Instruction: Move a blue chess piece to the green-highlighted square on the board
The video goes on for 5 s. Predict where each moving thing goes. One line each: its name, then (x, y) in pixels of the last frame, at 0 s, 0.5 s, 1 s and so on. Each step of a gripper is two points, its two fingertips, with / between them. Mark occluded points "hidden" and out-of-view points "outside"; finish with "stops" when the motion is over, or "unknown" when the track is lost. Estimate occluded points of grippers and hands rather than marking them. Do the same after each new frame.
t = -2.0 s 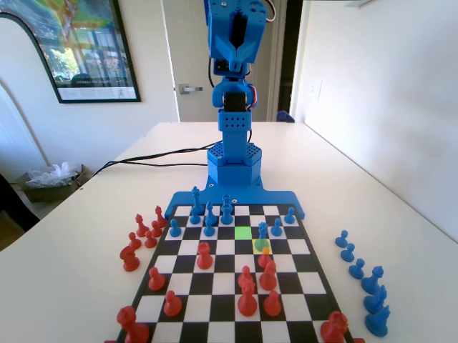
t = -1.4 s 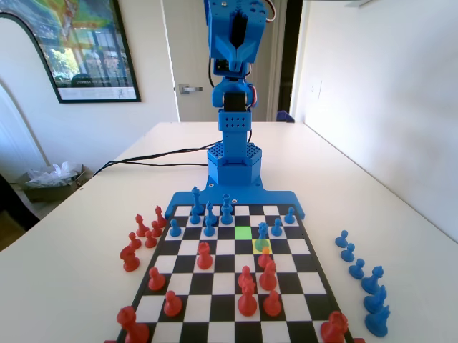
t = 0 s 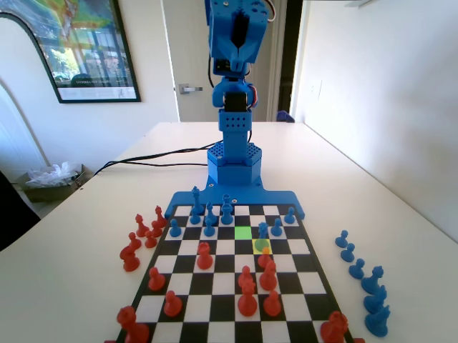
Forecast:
gripper: (234, 84)/(234, 84) (259, 102)/(260, 102) (262, 183)/(270, 183) (258, 218)/(267, 218) (257, 228)/(267, 228) (257, 235)/(266, 234) (256, 240)/(266, 240) (256, 246)/(267, 246) (262, 247)/(272, 247) (261, 245)/(271, 245) (259, 247)/(263, 247)

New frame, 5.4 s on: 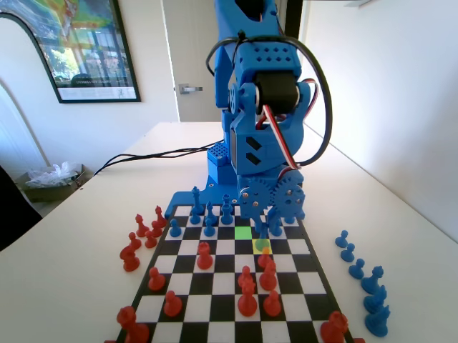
blue chess piece: (263, 238) (254, 226) (248, 219) (247, 220) (245, 222) (246, 219) (244, 219) stops
gripper: (257, 242)/(261, 242) (244, 226)/(248, 226) (239, 217)/(242, 217) (239, 218)/(243, 219) (237, 221)/(241, 222) (239, 218)/(242, 219) (237, 220)/(240, 220) (235, 220)/(238, 220) (235, 220)/(238, 220) (234, 222)/(237, 222) (234, 224)/(238, 224)

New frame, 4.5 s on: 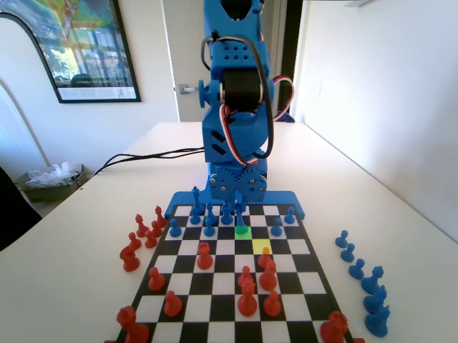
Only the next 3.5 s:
gripper: (234, 222)/(237, 222) (234, 224)/(238, 224) (234, 225)/(241, 226) (233, 231)/(243, 232) (234, 213)/(234, 213) (221, 131)/(221, 131) (225, 103)/(225, 103) (232, 94)/(236, 95)

